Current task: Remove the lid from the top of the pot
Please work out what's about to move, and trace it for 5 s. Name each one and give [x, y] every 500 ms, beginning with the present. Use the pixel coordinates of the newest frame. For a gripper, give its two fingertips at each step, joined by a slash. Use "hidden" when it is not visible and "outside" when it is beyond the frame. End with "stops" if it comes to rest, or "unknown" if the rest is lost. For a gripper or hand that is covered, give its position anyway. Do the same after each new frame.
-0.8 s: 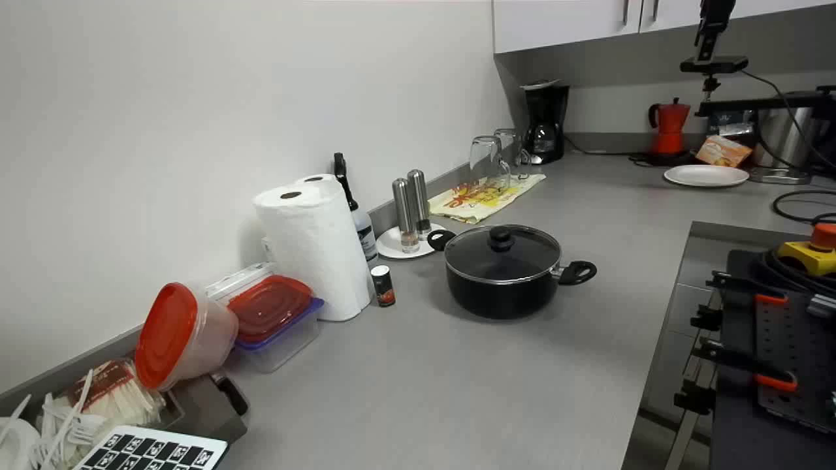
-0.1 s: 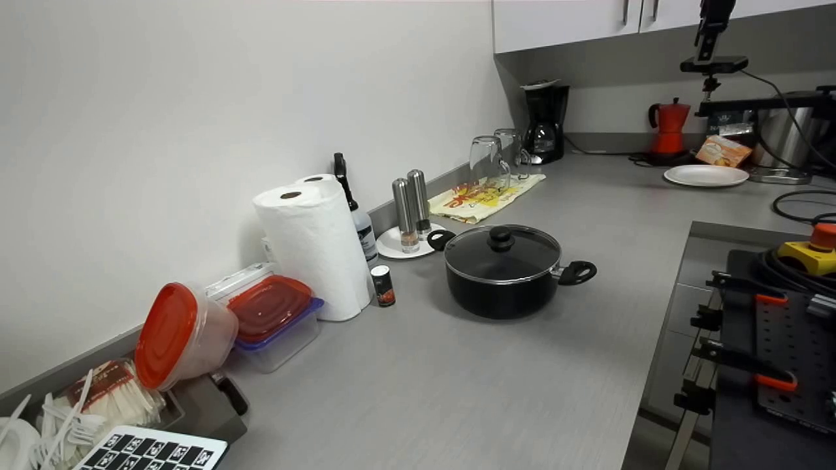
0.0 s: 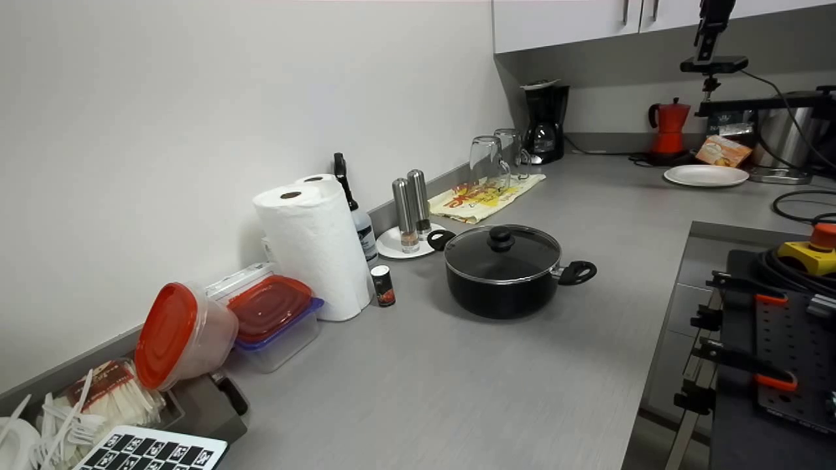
gripper: [702, 47]/[701, 64] [632, 51]/[621, 65] [540, 87]/[523, 99] [501, 146]/[483, 161] [510, 189]/[494, 207] [513, 204]/[497, 224] [509, 210]/[494, 231] [507, 213]/[492, 234] [507, 220]/[492, 241] [505, 231]/[497, 242] [500, 223]/[491, 234]

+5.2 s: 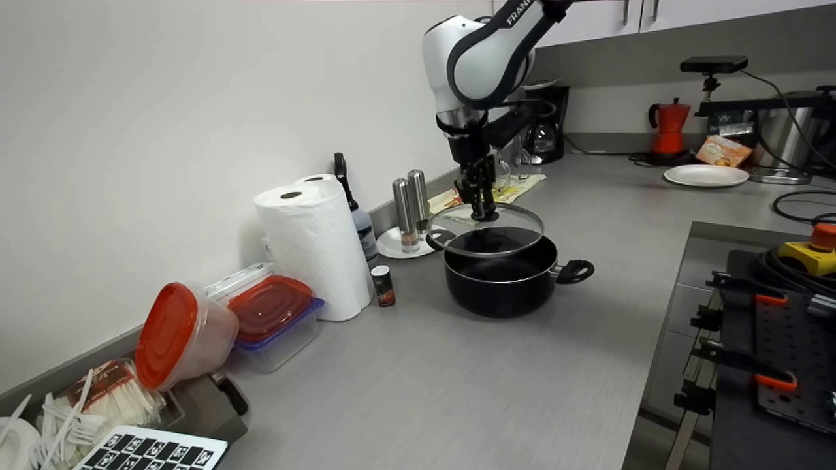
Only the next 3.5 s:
glass pot lid with black knob: [486, 228] [457, 214] [444, 265] [440, 321] [440, 372] [439, 422] [438, 441] [438, 443]
gripper: [490, 206]/[481, 217] [463, 183]/[455, 194] [438, 224]/[431, 241] [458, 310]/[454, 336] [463, 382]/[460, 416] [442, 400]/[437, 433] [433, 406]/[427, 439] [437, 399]/[430, 448]

